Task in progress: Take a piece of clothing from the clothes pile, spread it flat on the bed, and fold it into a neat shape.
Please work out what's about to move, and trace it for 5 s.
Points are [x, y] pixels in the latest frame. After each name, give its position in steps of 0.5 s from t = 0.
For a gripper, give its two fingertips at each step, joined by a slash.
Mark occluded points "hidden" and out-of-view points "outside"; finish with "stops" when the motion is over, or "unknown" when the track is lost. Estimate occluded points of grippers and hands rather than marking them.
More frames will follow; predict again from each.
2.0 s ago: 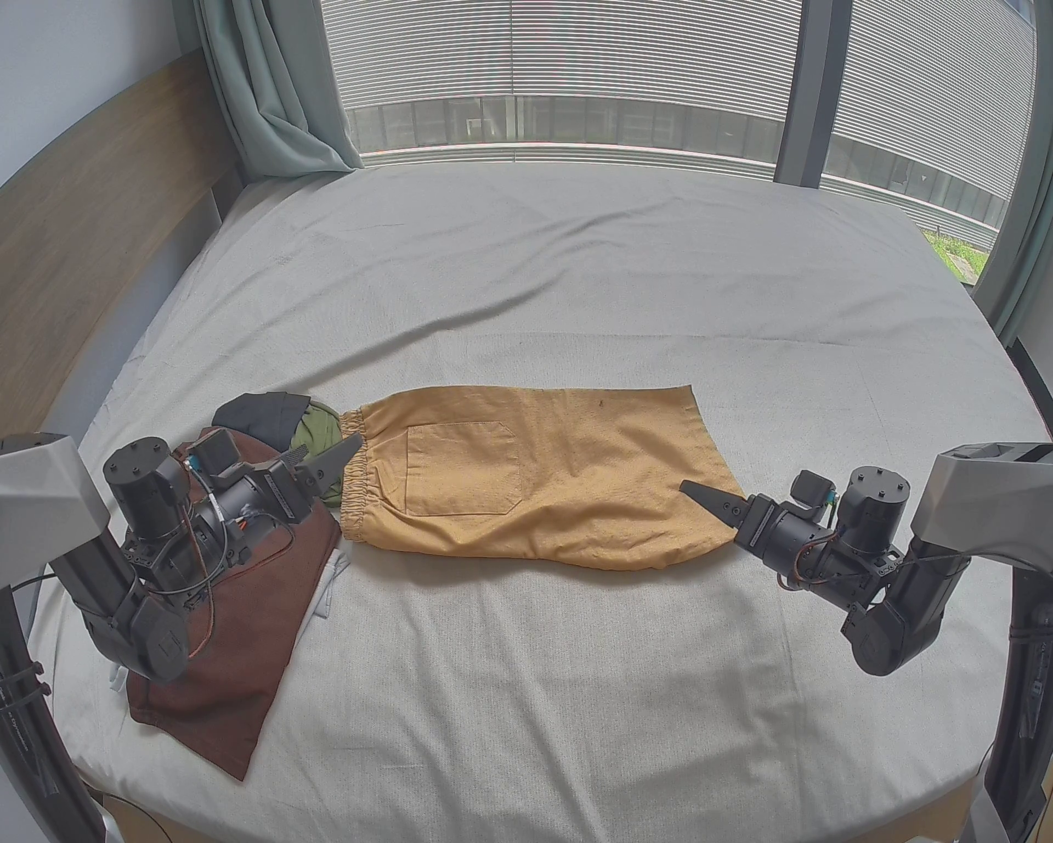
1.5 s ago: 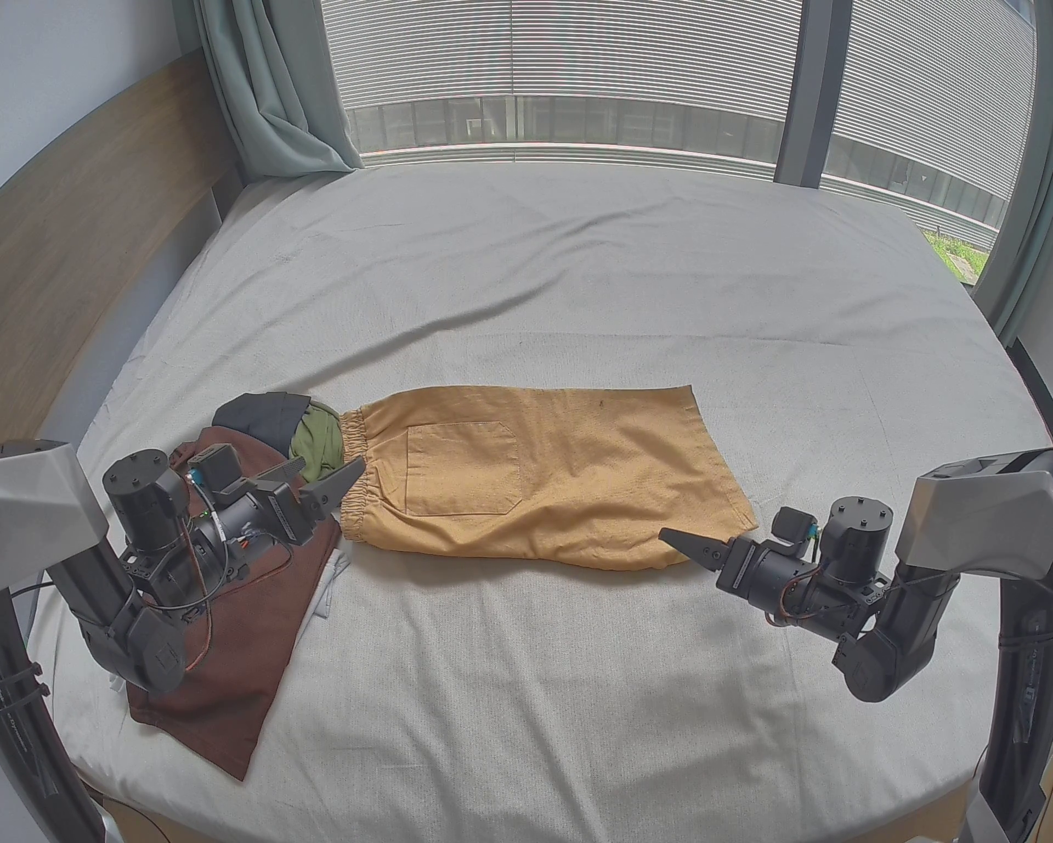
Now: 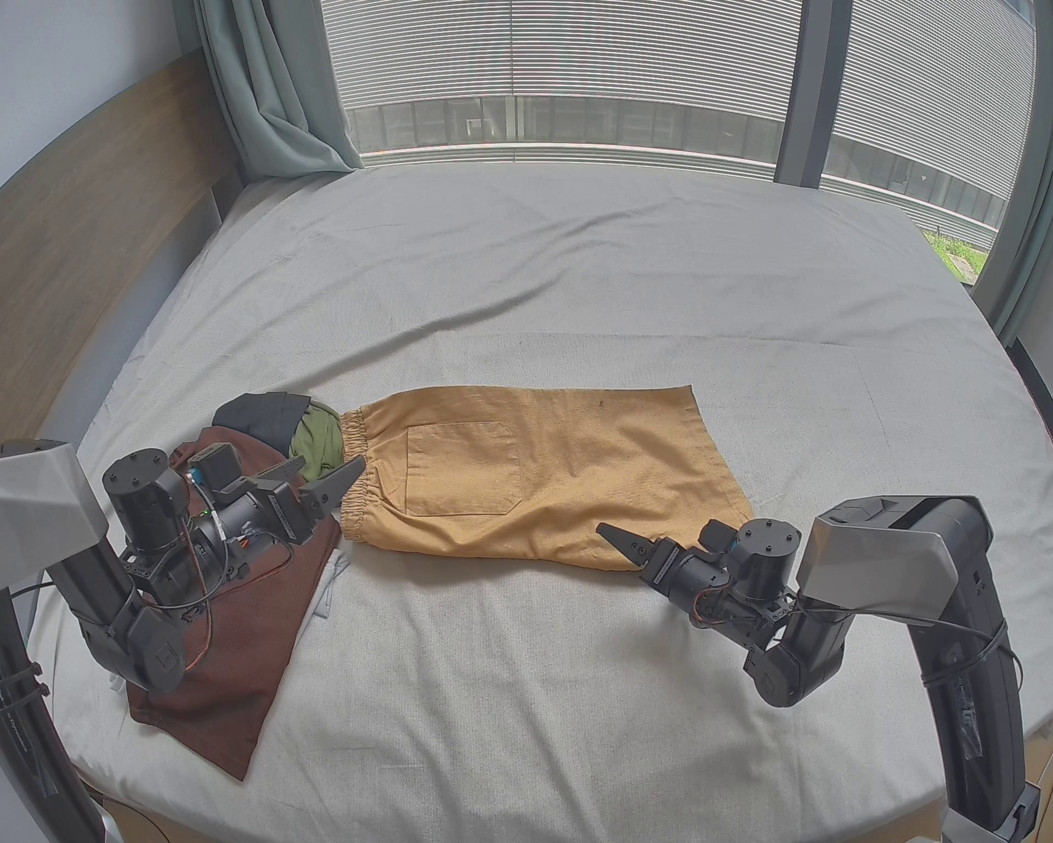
tan shorts: [541, 476] [541, 476] [542, 476] [545, 481] [555, 502] [569, 531] [581, 557] stops
robot's left gripper: [305, 462]/[362, 464] [307, 463]/[363, 465] [308, 464]/[365, 467] [310, 465]/[366, 468] [311, 462]/[366, 466] [318, 467]/[370, 468] [320, 473]/[371, 473] [322, 473]/[373, 471] [324, 474]/[374, 473] [325, 477]/[375, 476] [327, 481]/[377, 482]
robot's right gripper: [602, 525]/[639, 550] [602, 528]/[628, 545] [616, 540]/[618, 541] [620, 545]/[622, 546] [633, 575]/[635, 576] [656, 613]/[658, 614] [677, 637]/[680, 638] [672, 633]/[688, 640] [653, 682]/[705, 691] [635, 691]/[686, 690] [647, 627]/[683, 621]

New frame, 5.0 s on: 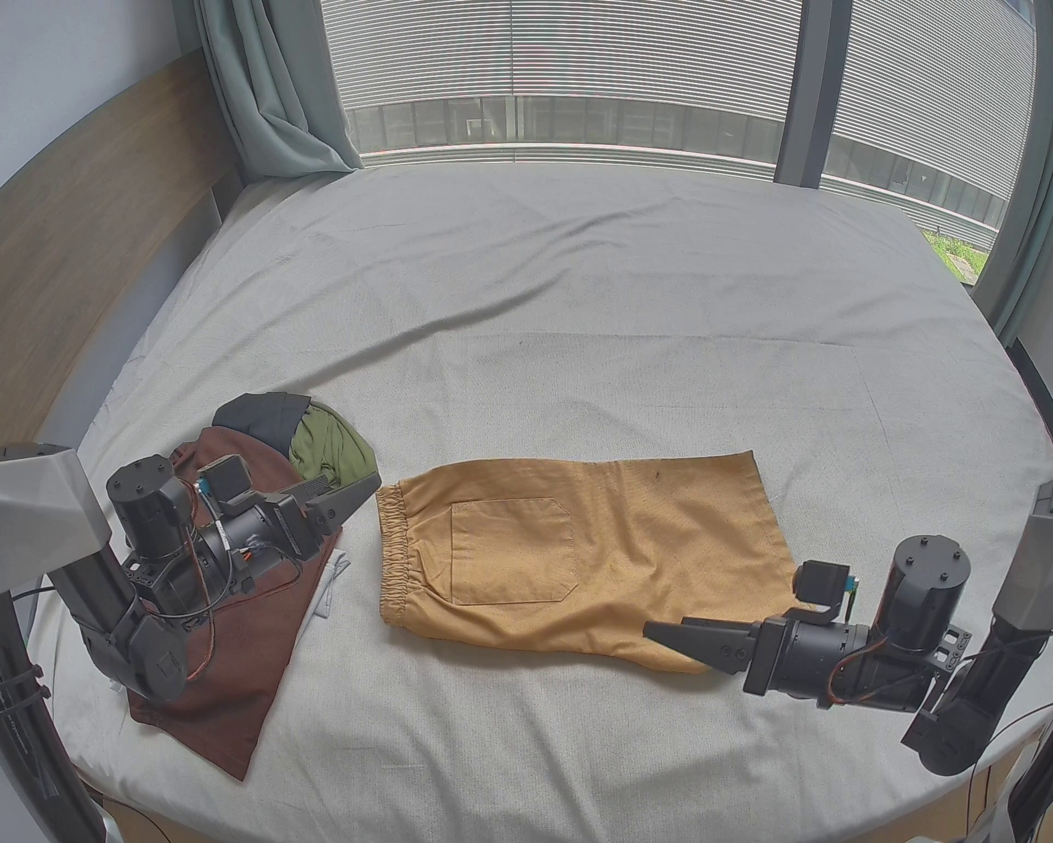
tan shorts: [582, 558] [582, 558] [582, 558] [582, 558] [582, 558] [582, 558] [582, 558] [583, 558] [577, 559] [558, 560] [539, 561]
robot's left gripper: [327, 481]/[377, 482] [339, 498]/[387, 501] [354, 547]/[401, 549] [366, 588]/[413, 588] [382, 610]/[427, 602] [397, 620]/[442, 605] [408, 590]/[449, 562] [417, 579]/[438, 564] [422, 568]/[429, 564] [407, 551]/[415, 548] [365, 543]/[373, 541]
robot's right gripper: [647, 627]/[683, 621] [683, 571]/[711, 571] [684, 573]/[712, 573] [683, 576]/[713, 578] [680, 581]/[711, 583] [678, 586]/[708, 587] [677, 587]/[708, 588] [676, 589]/[707, 589] [675, 592]/[706, 592] stops

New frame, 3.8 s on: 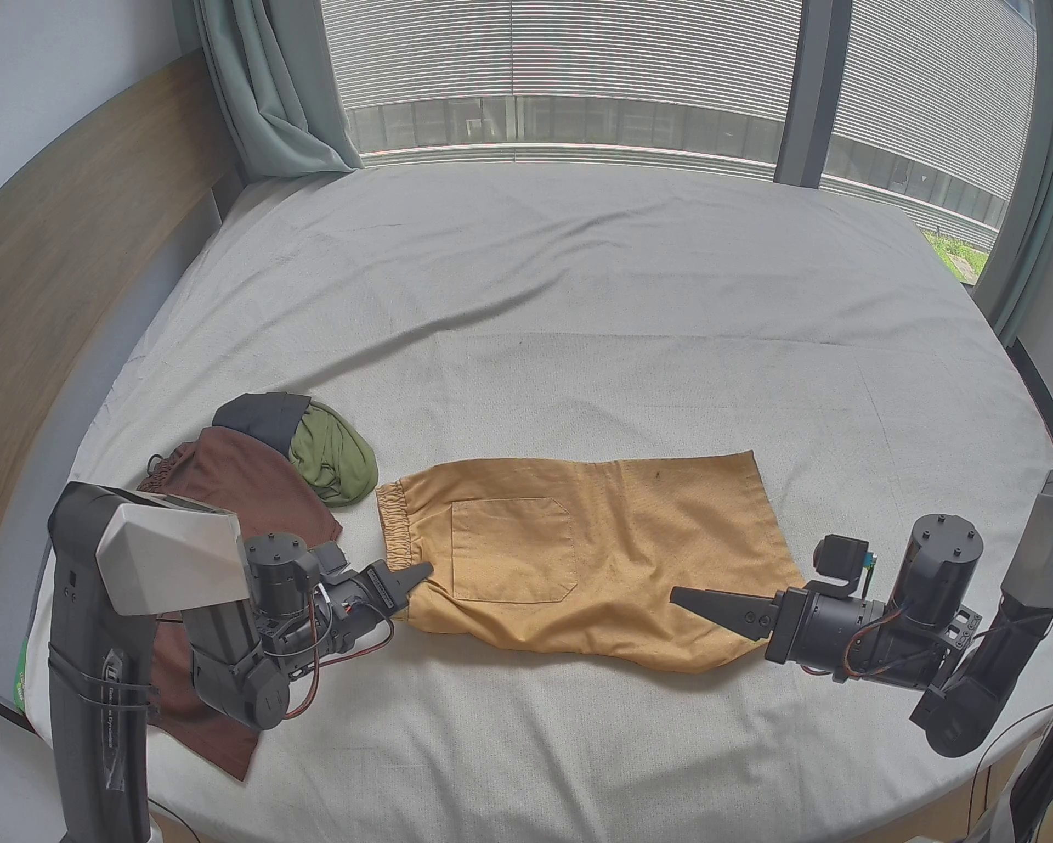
tan shorts: [584, 558] [565, 559] [547, 560] [528, 561] [502, 565] [491, 567] [503, 569] [526, 572] [551, 576] [576, 580] [587, 582]
robot's left gripper: [424, 573]/[431, 569] [415, 554]/[422, 550] [382, 542]/[389, 539] [350, 540]/[357, 537] [321, 544]/[327, 541] [303, 541]/[309, 539] [341, 527]/[348, 526] [418, 519]/[426, 517] [497, 524]/[505, 524] [566, 538]/[575, 538] [592, 557]/[608, 558]

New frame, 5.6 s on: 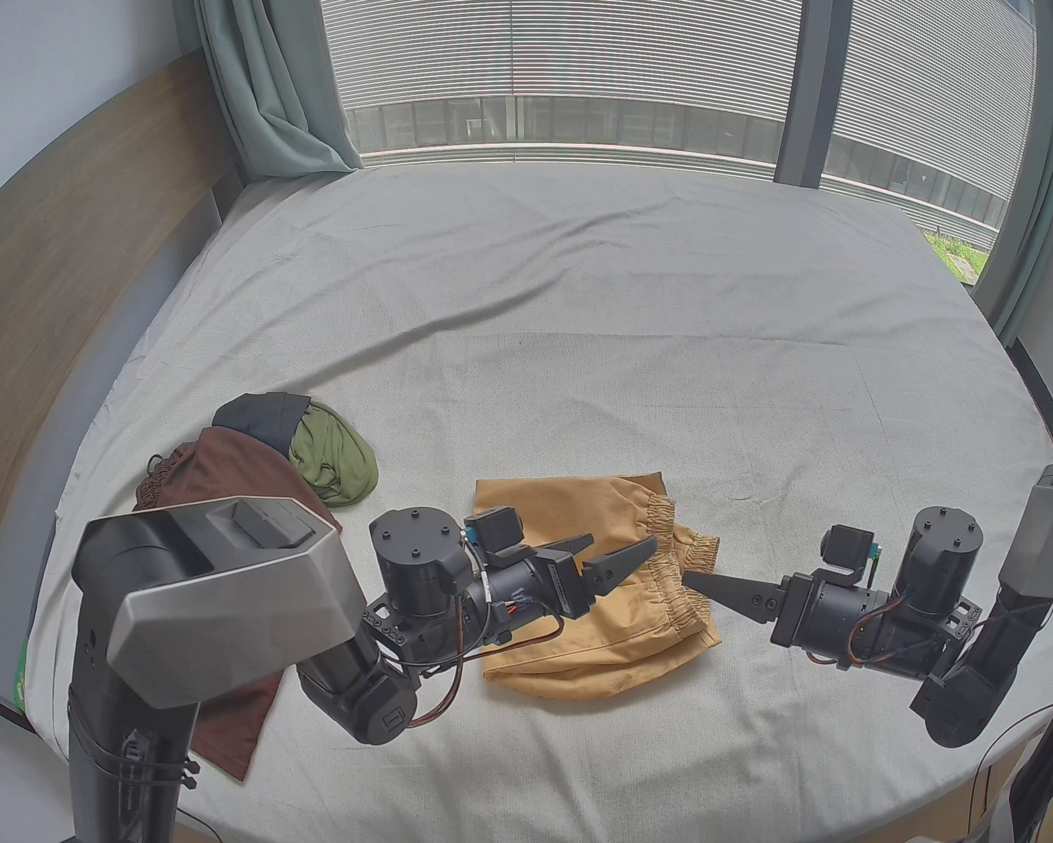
robot's left gripper: [590, 539]/[652, 544] [543, 548]/[606, 562] [435, 555]/[496, 572] [386, 551]/[446, 575] stops
robot's right gripper: [687, 574]/[718, 579] [677, 566]/[712, 572] [663, 534]/[701, 546] [641, 514]/[681, 526] [646, 513]/[650, 514] [672, 507]/[675, 508] [664, 503]/[694, 510] [692, 552]/[735, 547] [697, 605]/[738, 598] [666, 626]/[707, 623] [634, 615]/[675, 618]

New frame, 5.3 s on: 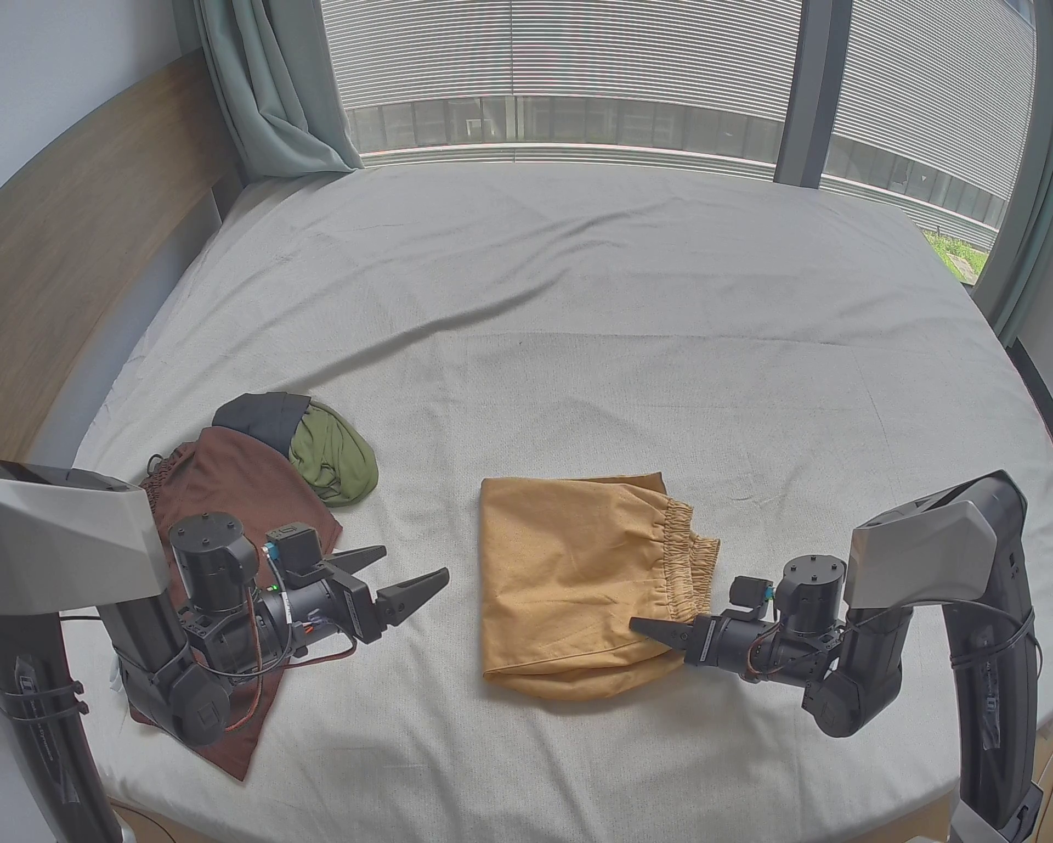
tan shorts: [591, 585] [590, 574] [589, 564] [588, 540] [586, 494] [579, 461] [572, 428] [567, 405] [570, 419] [572, 434] [576, 448]
robot's left gripper: [386, 552]/[445, 576] [385, 552]/[445, 576] [382, 546]/[442, 570] [377, 534]/[437, 560] [374, 527]/[434, 553] [373, 526]/[434, 552] [373, 527]/[434, 553] [373, 529]/[434, 554] stops
robot's right gripper: [632, 619]/[665, 621] [644, 622]/[652, 622] [645, 594]/[652, 595] [642, 529]/[648, 530] [634, 455]/[639, 457] [627, 381]/[630, 385] [613, 340]/[616, 344] [607, 361]/[611, 364] [613, 309]/[616, 313] [614, 371]/[618, 374] [622, 462]/[626, 465]

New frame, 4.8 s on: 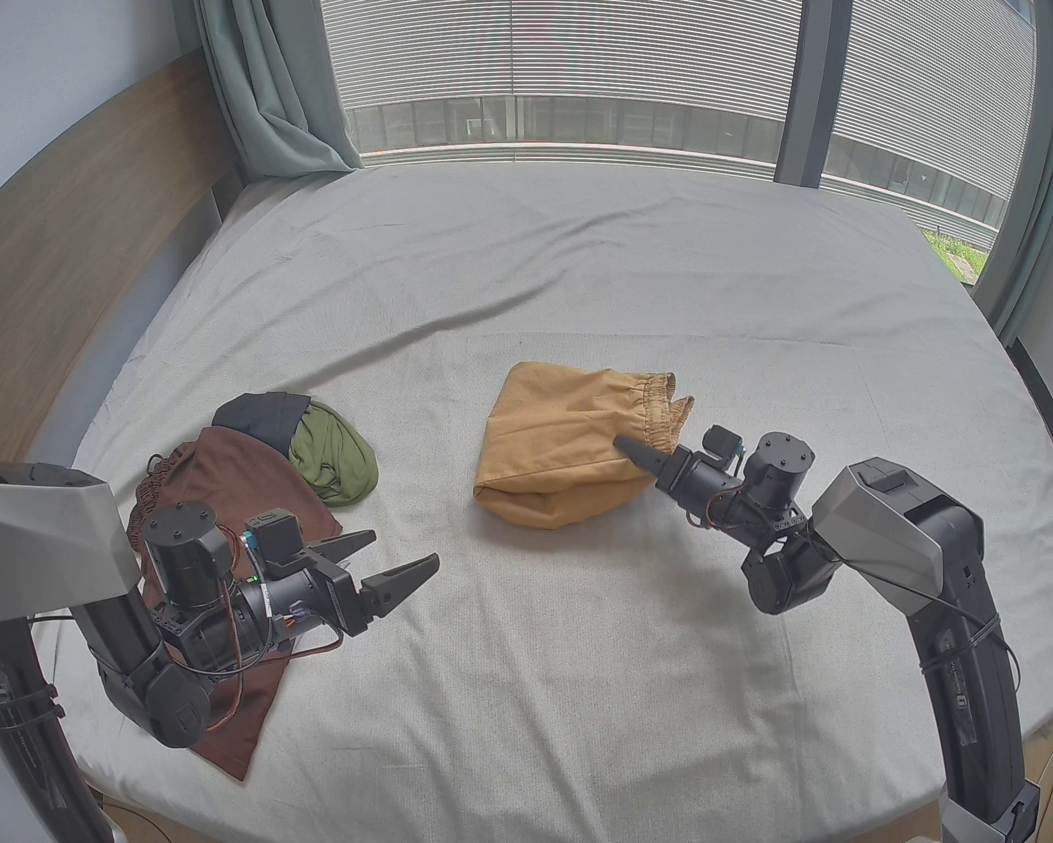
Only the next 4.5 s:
robot's left gripper: [375, 537]/[435, 562] [374, 534]/[434, 560] [373, 531]/[433, 556] [371, 523]/[431, 548] [370, 520]/[430, 545] [372, 521]/[433, 548] [401, 527]/[462, 569] [404, 495]/[467, 599] [223, 486]/[255, 620] [120, 590]/[151, 716]
robot's right gripper: [619, 438]/[623, 441] [621, 471]/[626, 475] [616, 506]/[643, 520] [599, 538]/[630, 546] [600, 431]/[623, 448] [604, 456]/[628, 471] [630, 393]/[656, 409] [800, 360]/[836, 345] [1017, 458]/[1028, 413] [1028, 695]/outside

